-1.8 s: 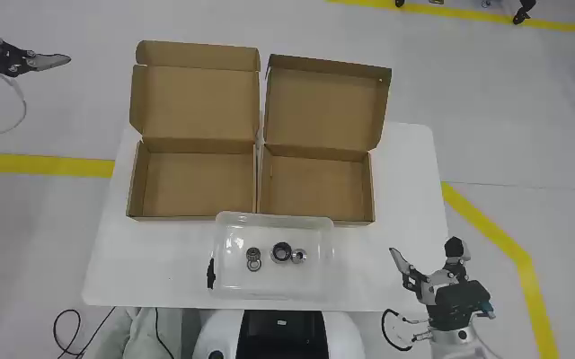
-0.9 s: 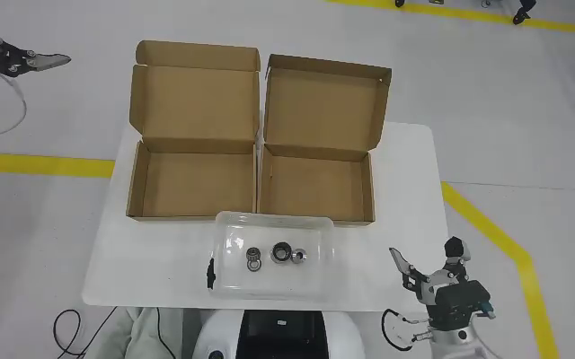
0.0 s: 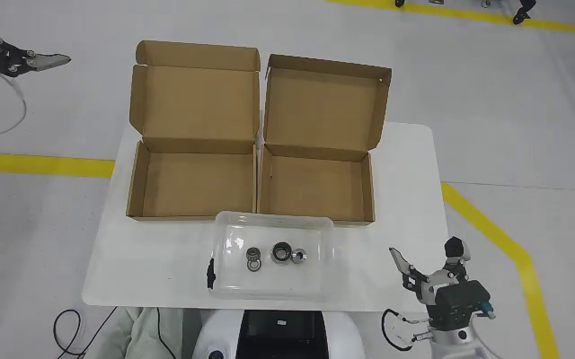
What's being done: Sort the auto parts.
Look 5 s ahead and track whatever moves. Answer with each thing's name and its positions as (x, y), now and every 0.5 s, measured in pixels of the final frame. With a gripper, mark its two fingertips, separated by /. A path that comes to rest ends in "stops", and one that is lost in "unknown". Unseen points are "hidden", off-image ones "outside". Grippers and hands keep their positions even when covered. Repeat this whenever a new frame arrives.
large dark metal sleeve: (281, 252) (281, 252) (281, 252) (281, 252) (281, 252) (281, 252) (281, 252) hidden hidden (277, 244) (266, 234)
robot's right gripper: (388, 251)/(455, 236) (347, 250)/(408, 222) (295, 254)/(341, 212) (292, 255)/(337, 212) (270, 268)/(304, 214) (255, 284)/(275, 225) (267, 283)/(284, 233) (267, 279)/(283, 236) (269, 267)/(278, 244) (268, 256)/(276, 237) (254, 244)/(264, 224)

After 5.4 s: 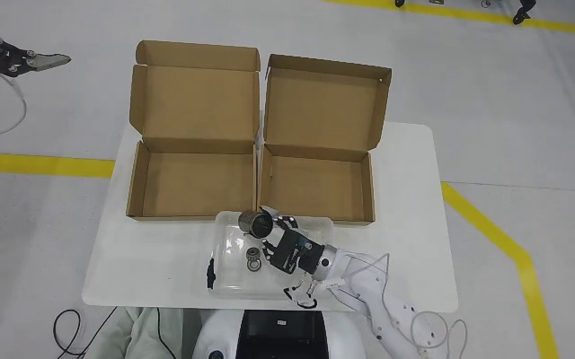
large dark metal sleeve: (255, 223) (249, 207) (263, 185) (268, 181) (270, 181) (277, 187) (282, 182) (284, 180) (286, 183) hidden hidden
robot's right gripper: (243, 236)/(255, 214) (235, 224)/(248, 199) (244, 203)/(261, 172) (250, 198)/(272, 165) (250, 196)/(269, 167) (260, 197)/(276, 176) (264, 187)/(279, 170) (269, 184)/(284, 171) (272, 186)/(286, 173) (272, 186)/(287, 174) (266, 189)/(292, 167)

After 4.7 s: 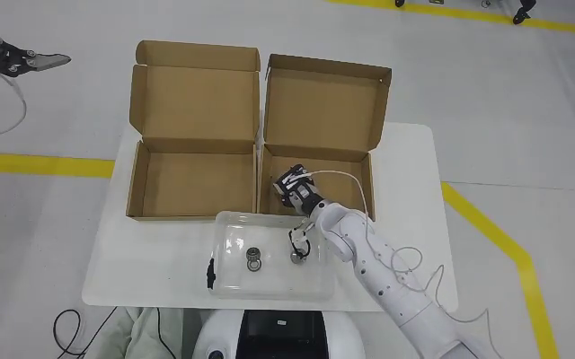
small silver metal cylinder: (298, 256) (298, 256) (298, 256) hidden hidden hidden hidden hidden hidden (228, 211) (241, 190)
robot's right gripper: (271, 187)/(289, 172) (261, 191)/(290, 164) (243, 231)/(272, 179) (258, 267)/(276, 217) (278, 283)/(289, 244) (288, 282)/(301, 243) (288, 274)/(297, 246) (290, 262)/(293, 255) (258, 252)/(259, 244) (221, 220)/(224, 211) (233, 198)/(237, 188)

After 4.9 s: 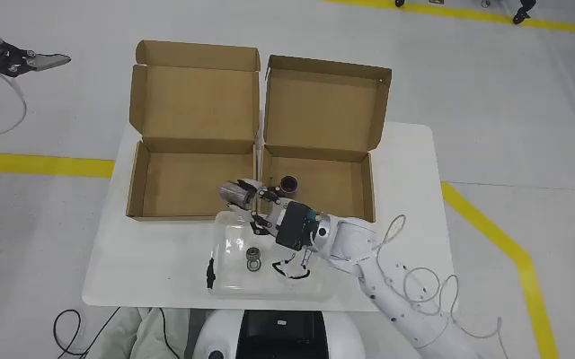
small silver metal cylinder: (235, 195) (264, 169) (282, 146) (280, 149) (259, 154) hidden hidden hidden hidden hidden hidden
robot's right gripper: (229, 203)/(233, 194) (255, 179)/(260, 167) (273, 159)/(280, 144) (271, 165)/(277, 147) (250, 167)/(255, 153) (241, 181)/(245, 171) (277, 186)/(281, 179) (302, 191)/(306, 185) stops

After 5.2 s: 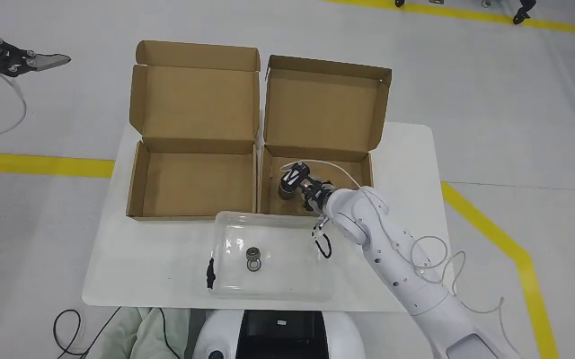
robot's right gripper: (300, 196)/(309, 186) (297, 195)/(310, 180) (287, 188)/(301, 171) (243, 229)/(252, 205) (235, 250)/(243, 226) (235, 249)/(243, 226) (241, 262)/(247, 240) (247, 269)/(254, 245) (245, 268)/(252, 245) (250, 254)/(251, 250) (253, 248)/(255, 244)

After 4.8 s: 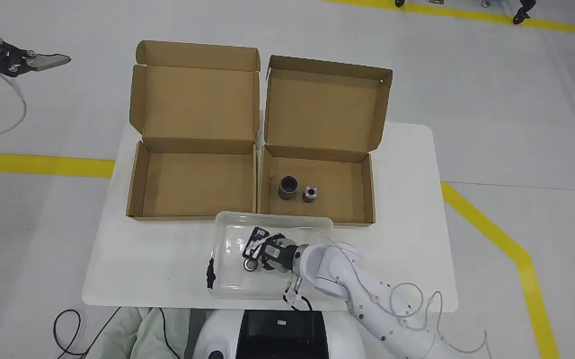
tapered roller bearing: hidden hidden hidden hidden hidden hidden (249, 228) (235, 205) (228, 176) (222, 152) (238, 143)
robot's right gripper: (252, 249)/(254, 245) (266, 251)/(267, 247) (263, 270)/(274, 243) (265, 269)/(273, 248) (268, 254)/(270, 250) (257, 250)/(259, 246) (245, 235)/(247, 231) (231, 215)/(233, 209) (214, 194)/(216, 187) (215, 171)/(219, 161) (227, 161)/(232, 151)

